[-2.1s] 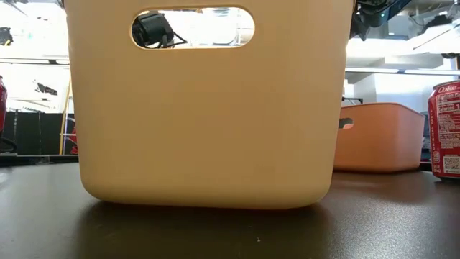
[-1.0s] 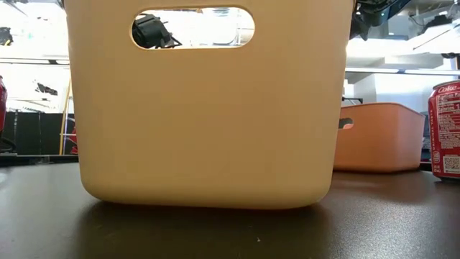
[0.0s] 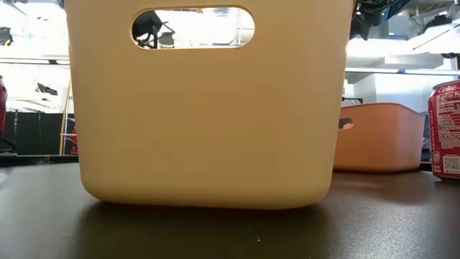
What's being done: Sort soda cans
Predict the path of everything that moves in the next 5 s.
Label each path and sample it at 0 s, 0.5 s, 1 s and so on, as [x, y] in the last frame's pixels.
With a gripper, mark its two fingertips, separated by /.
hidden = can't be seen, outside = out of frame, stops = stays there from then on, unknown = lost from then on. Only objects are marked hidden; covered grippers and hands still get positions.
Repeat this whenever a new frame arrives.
silver and blue can: hidden hidden hidden hidden hidden hidden hidden hidden hidden [212, 57] [201, 39]
left gripper: [158, 76]/[146, 79] [158, 74]/[146, 77] [159, 71]/[147, 74] [164, 64]/[153, 69] [169, 58]/[160, 63] [182, 62]/[173, 68] [205, 68]/[194, 76] [215, 65]/[204, 73] [219, 58]/[208, 69] [214, 48]/[203, 63] [193, 28]/[180, 45]
right gripper: [302, 72]/[309, 79] [302, 72]/[309, 79] [301, 71]/[308, 78] [294, 64]/[301, 73] [287, 58]/[295, 68] [265, 60]/[274, 70] [241, 65]/[252, 72] [233, 64]/[244, 72] [230, 62]/[241, 72] [231, 56]/[240, 68] [233, 30]/[236, 50]

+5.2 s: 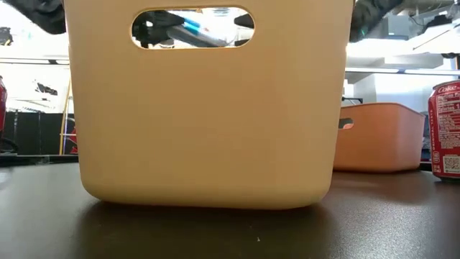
silver and blue can: [197, 32] [186, 29] [186, 28] [187, 38] hidden hidden hidden hidden hidden hidden hidden
left gripper: [185, 20]/[171, 37] [171, 15]/[163, 37] [171, 15]/[163, 37] [170, 30]/[162, 49] [165, 44]/[157, 58] [159, 58]/[152, 67] [153, 72]/[147, 76] stops
right gripper: [234, 20]/[235, 43] [218, 19]/[218, 43] [208, 21]/[213, 45] [207, 31]/[212, 49] [203, 48]/[208, 63] [198, 65]/[205, 76] [194, 83]/[201, 90] [194, 83]/[201, 90] [198, 83]/[205, 90] [200, 91]/[209, 96] [202, 97]/[213, 101]

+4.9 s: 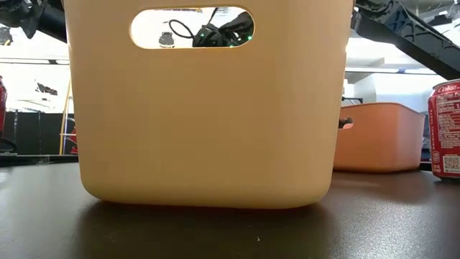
yellow plastic bin: [208, 96] [208, 96] [208, 96] [208, 96] [208, 96] [208, 96] [208, 96] [212, 97] [217, 103] [224, 115] [230, 127]
right gripper: [201, 97]/[212, 101] [206, 97]/[217, 101] [228, 88]/[239, 92] [260, 74]/[271, 78] [265, 66]/[276, 69] [254, 59]/[267, 63] [243, 75]/[254, 78] [243, 87]/[252, 91] [246, 95]/[254, 98] [249, 99]/[256, 101] [252, 103]/[258, 105]

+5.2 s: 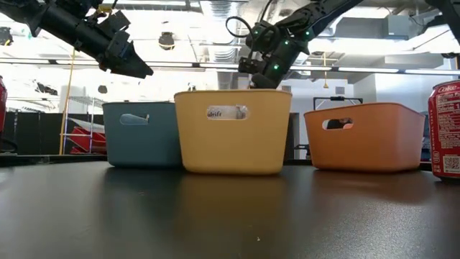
yellow plastic bin: [233, 132] [236, 135] [238, 135] [238, 135] [238, 135] [239, 135] [249, 135] stops
blue plastic bin: [148, 135] [148, 135] [148, 135] [148, 135] [149, 135] [152, 135] [159, 134] stops
white Spindrift can: [223, 114] [227, 119] [229, 119] [229, 119] [229, 119] [229, 119] [241, 119] [244, 119] [240, 118] [243, 119] [243, 120]
left gripper: [153, 73]/[145, 77] [154, 71]/[146, 75] [155, 68]/[147, 73] [146, 79]/[140, 71] [126, 102]/[126, 72] [114, 117]/[117, 106] [121, 117]/[121, 109] [133, 88]/[127, 91] [145, 81]/[138, 87] [151, 84]/[143, 90] [151, 84]/[143, 90]
right gripper: [253, 104]/[259, 106] [253, 111]/[259, 112] [247, 115]/[254, 116] [246, 102]/[253, 103] [251, 72]/[256, 76] [250, 55]/[254, 62] [261, 64]/[266, 68] [283, 79]/[286, 82] [280, 94]/[285, 94] [282, 106]/[287, 104] [308, 89]/[313, 91]

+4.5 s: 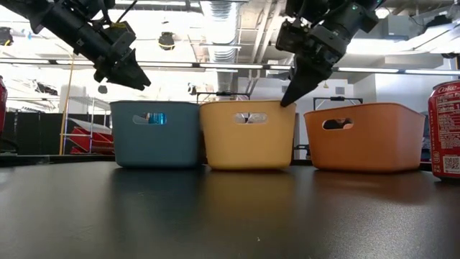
orange plastic bin: [365, 137] [365, 137] [365, 137] [365, 137] [366, 126] [367, 98] [322, 48] [280, 19] [287, 82] [256, 94] [255, 95]
left gripper: [151, 84]/[143, 90] [151, 84]/[143, 90] [154, 76]/[147, 83] [158, 63]/[153, 71] [162, 53]/[158, 62] [163, 50]/[159, 60] [162, 49]/[159, 58] [158, 44]/[157, 54] [140, 30]/[144, 41] [104, 26]/[112, 38] [65, 50]/[73, 50]
right gripper: [282, 106]/[287, 104] [308, 89]/[313, 91] [324, 93]/[329, 94] [335, 111]/[339, 109] [349, 101]/[355, 97] [372, 51]/[380, 45] outside outside [341, 21]/[334, 15] [323, 41]/[316, 32] outside

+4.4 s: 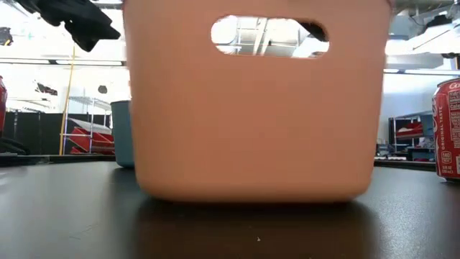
red Coke can: [1, 117] [1, 117] [1, 117] [1, 117] [2, 117] [3, 117] [3, 117] [3, 117] [4, 115] [5, 113] [74, 57]
left gripper: [112, 22]/[120, 36] [73, 45]/[81, 47] [34, 69]/[42, 59] [0, 90]/[6, 69] [0, 103]/[5, 89] [0, 108]/[4, 97] [0, 104]/[4, 94] [0, 115]/[2, 108] [0, 120]/[6, 116] [0, 125]/[9, 124] outside

